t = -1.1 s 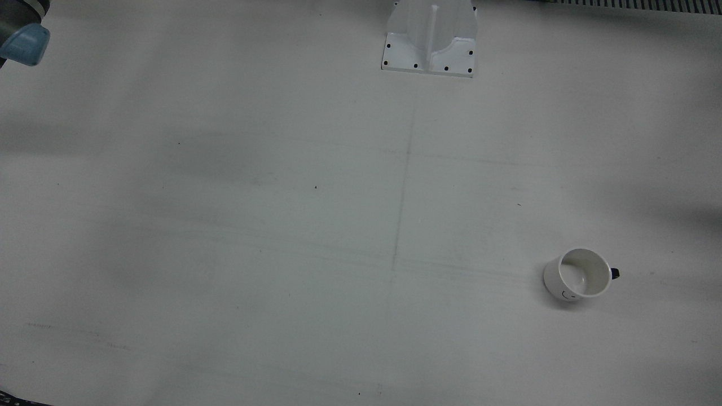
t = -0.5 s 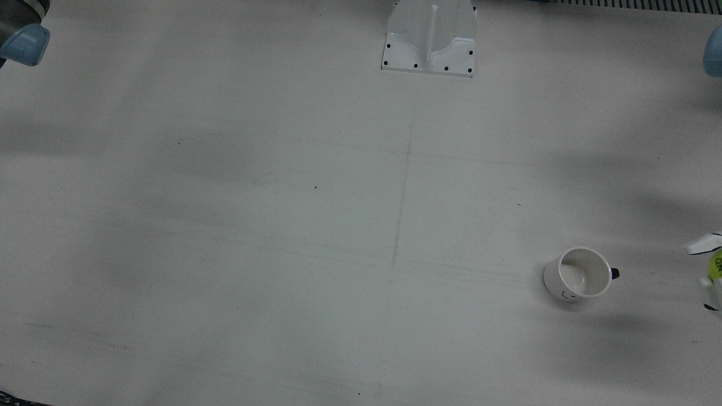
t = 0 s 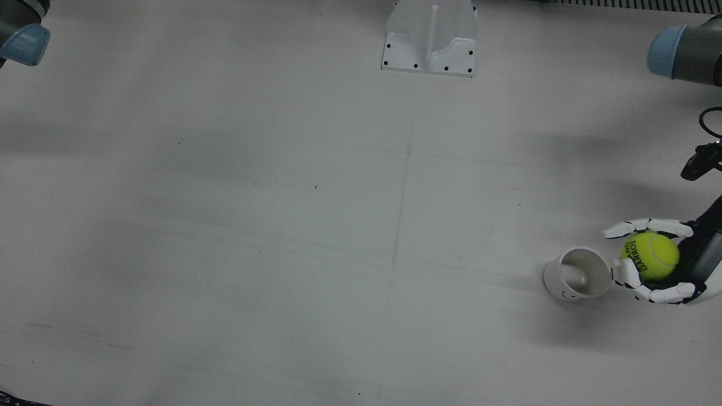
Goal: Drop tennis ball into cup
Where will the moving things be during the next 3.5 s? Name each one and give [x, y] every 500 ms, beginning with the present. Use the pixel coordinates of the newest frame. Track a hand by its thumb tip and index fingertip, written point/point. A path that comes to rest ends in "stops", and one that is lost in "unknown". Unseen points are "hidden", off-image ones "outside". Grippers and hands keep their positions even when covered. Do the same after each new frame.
yellow tennis ball: [650, 256] [641, 253] [628, 257] [611, 267] [599, 273] [590, 274] [582, 276] [578, 277]
robot hand: [605, 235]/[616, 263] [597, 231]/[614, 258] [598, 230]/[614, 270] [603, 229]/[617, 293] [617, 221]/[628, 304] [642, 204]/[650, 300] [667, 187]/[671, 296] [681, 177]/[684, 293]

